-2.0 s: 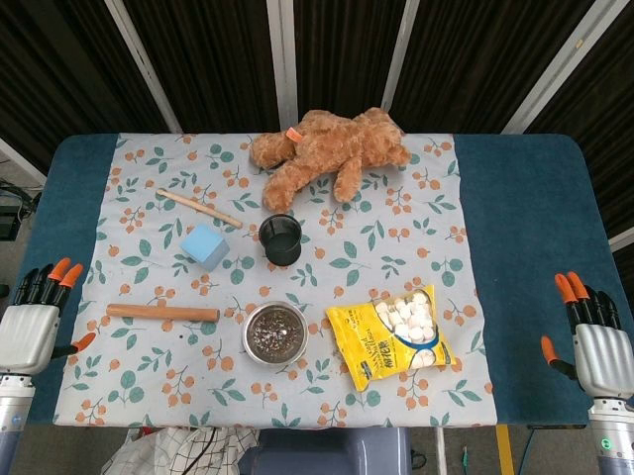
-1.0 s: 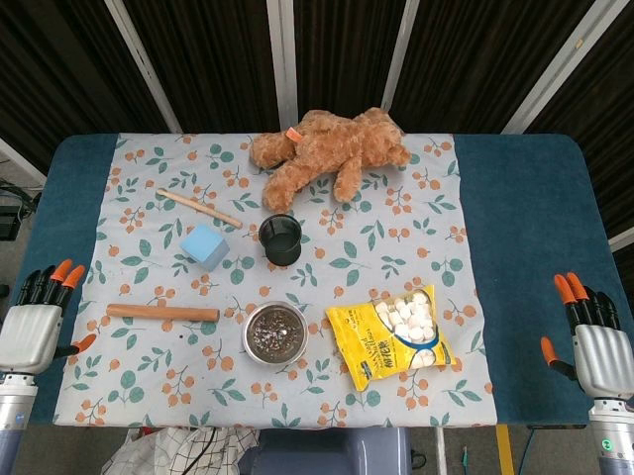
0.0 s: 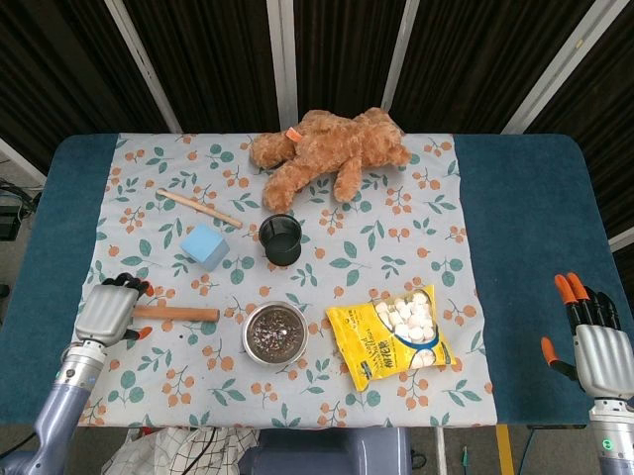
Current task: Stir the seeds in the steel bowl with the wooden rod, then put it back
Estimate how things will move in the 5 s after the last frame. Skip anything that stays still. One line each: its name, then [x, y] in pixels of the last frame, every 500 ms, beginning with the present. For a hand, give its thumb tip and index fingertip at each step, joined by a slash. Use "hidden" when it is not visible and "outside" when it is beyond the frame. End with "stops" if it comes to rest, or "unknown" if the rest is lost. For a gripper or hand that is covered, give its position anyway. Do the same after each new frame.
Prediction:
thick wooden rod: [163, 313] [163, 313] [163, 313] [163, 313] [162, 322] [164, 327] [176, 318] [212, 300] [256, 306] [276, 320] [282, 323]
left robot hand: [151, 329]/[152, 291] [179, 328]/[181, 294] [195, 328]/[197, 300] [200, 325]/[201, 302] [203, 324]/[202, 304] [205, 321]/[203, 304] [216, 310]/[212, 292] [245, 294]/[239, 275] [275, 303]/[269, 284] [289, 321]/[282, 300] [294, 324]/[288, 303]

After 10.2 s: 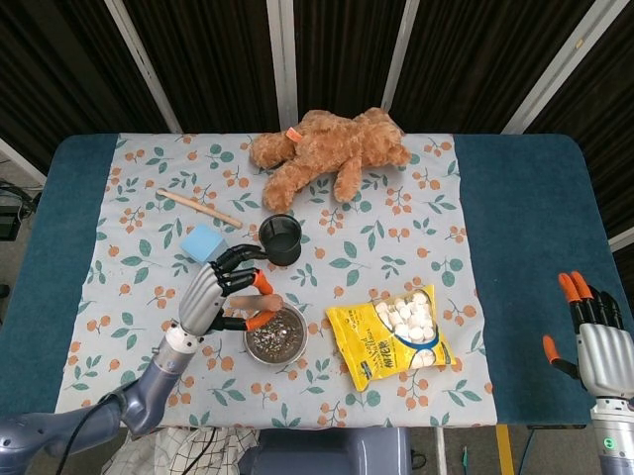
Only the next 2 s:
thick wooden rod: [254, 302] [179, 307] [161, 315] [162, 311] [165, 303]
left robot hand: [273, 313]/[269, 292] [212, 316]/[211, 297] [194, 326]/[195, 308] [190, 326]/[195, 302] [187, 324]/[195, 293]

